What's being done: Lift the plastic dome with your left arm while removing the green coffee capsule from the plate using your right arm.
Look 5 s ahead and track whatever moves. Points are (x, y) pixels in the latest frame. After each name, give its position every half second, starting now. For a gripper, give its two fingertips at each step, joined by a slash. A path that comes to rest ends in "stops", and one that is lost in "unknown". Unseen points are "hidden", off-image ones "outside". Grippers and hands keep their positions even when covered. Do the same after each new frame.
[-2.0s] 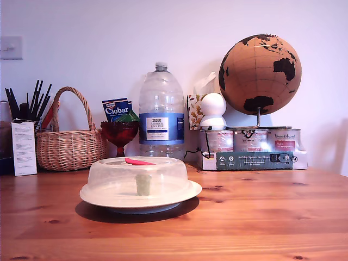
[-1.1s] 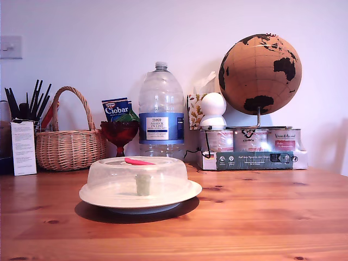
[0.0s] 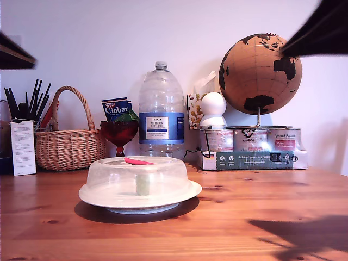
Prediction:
left gripper: (36, 60)/(34, 66) (59, 76)/(58, 81) (101, 110)/(99, 114) (117, 126)/(116, 130) (123, 135)/(120, 141) (126, 144)/(121, 151) (131, 148)/(122, 158) (134, 149)/(124, 159) (136, 150)/(125, 159) (143, 154)/(137, 160) (147, 155)/(142, 160)
right gripper: (281, 51)/(283, 55) (232, 46)/(234, 49) (177, 108)/(179, 111) (169, 123)/(171, 126) (167, 136)/(170, 139) (168, 148)/(171, 152) (166, 156)/(170, 160) (163, 156)/(167, 161) stops

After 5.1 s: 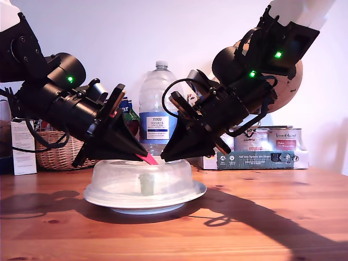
clear plastic dome with pink handle: (142, 181) (142, 176) (140, 171) (139, 138) (117, 139) (97, 141) (85, 145) stops
left gripper: (147, 154)/(143, 160) (145, 150)/(141, 156) (143, 144)/(139, 150) (141, 111)/(137, 117) (120, 115)/(116, 120) (101, 118)/(98, 124) (91, 121)/(87, 127) stops
right gripper: (161, 157)/(165, 162) (159, 150)/(165, 155) (167, 146)/(173, 151) (191, 151)/(197, 155) (179, 156)/(188, 160) (165, 162)/(176, 164) (142, 167)/(156, 166) (142, 187)/(155, 184) (138, 188)/(152, 185) (137, 185)/(152, 183) (139, 184)/(154, 181)

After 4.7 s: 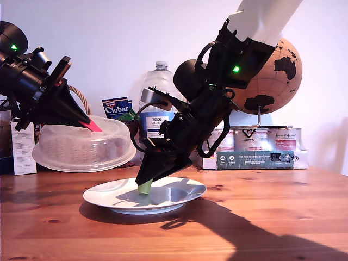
clear plastic dome with pink handle: (84, 145) (84, 145) (84, 145) (85, 144) (85, 144) (85, 144) (86, 144) (86, 143) (86, 143) (91, 142) (105, 140)
white plate: (145, 195) (145, 195) (145, 195) (145, 195) (152, 194) (166, 191) stops
green coffee capsule: (145, 182) (148, 182) (159, 181) (187, 172) (199, 169) (211, 152) (246, 157) (268, 159) (279, 165) (282, 174) (282, 179)
left gripper: (90, 121)/(86, 127) (90, 121)/(86, 127) (90, 121)/(86, 127) (90, 121)/(86, 127) (90, 121)/(86, 127) (90, 121)/(86, 127) (91, 121)/(87, 126) (91, 120)/(87, 126) (91, 120)/(88, 126) (94, 119)/(91, 125) (108, 116)/(104, 122)
right gripper: (137, 184)/(153, 181) (140, 184)/(155, 181) (151, 182)/(165, 179) (180, 174)/(193, 171) (192, 171)/(205, 168) (204, 153)/(217, 151) (239, 159)/(252, 155) (261, 161)/(275, 156) (273, 167)/(286, 162) (276, 177)/(289, 172) (277, 185)/(291, 180)

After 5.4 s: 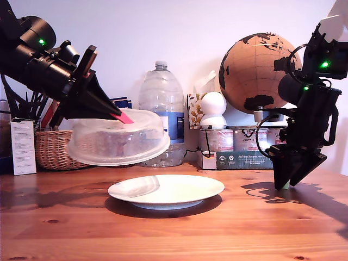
clear plastic dome with pink handle: (119, 138) (135, 139) (143, 151) (155, 168) (160, 174) (164, 179) (165, 180) stops
left gripper: (121, 114)/(117, 120) (137, 114)/(133, 120) (145, 125)/(141, 131) (156, 140)/(152, 145) (161, 147)/(157, 153) (166, 154)/(163, 160) (168, 151)/(163, 160) (172, 144)/(164, 159) (162, 135)/(158, 143) (165, 143)/(162, 146) (165, 142)/(163, 145)
right gripper: (278, 189)/(293, 185) (277, 178)/(292, 173) (260, 140)/(275, 137) (224, 114)/(237, 113) (218, 114)/(232, 113) (213, 115)/(227, 114) (213, 115)/(227, 114) (213, 115)/(227, 114) (213, 114)/(227, 113) (212, 114)/(226, 113) (206, 110)/(218, 111)

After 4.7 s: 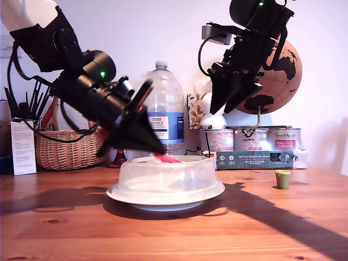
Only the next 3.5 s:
left gripper: (166, 151)/(164, 154) (165, 137)/(163, 140) (163, 88)/(161, 91) (160, 60)/(159, 64) (153, 45)/(152, 49) (136, 22)/(134, 26) (113, 4)/(111, 7) outside
right gripper: (212, 114)/(226, 113) (203, 108)/(212, 109) (192, 95)/(197, 98) (189, 77)/(192, 80) (203, 55)/(206, 58) (213, 31)/(216, 34) (215, 8)/(219, 12) outside

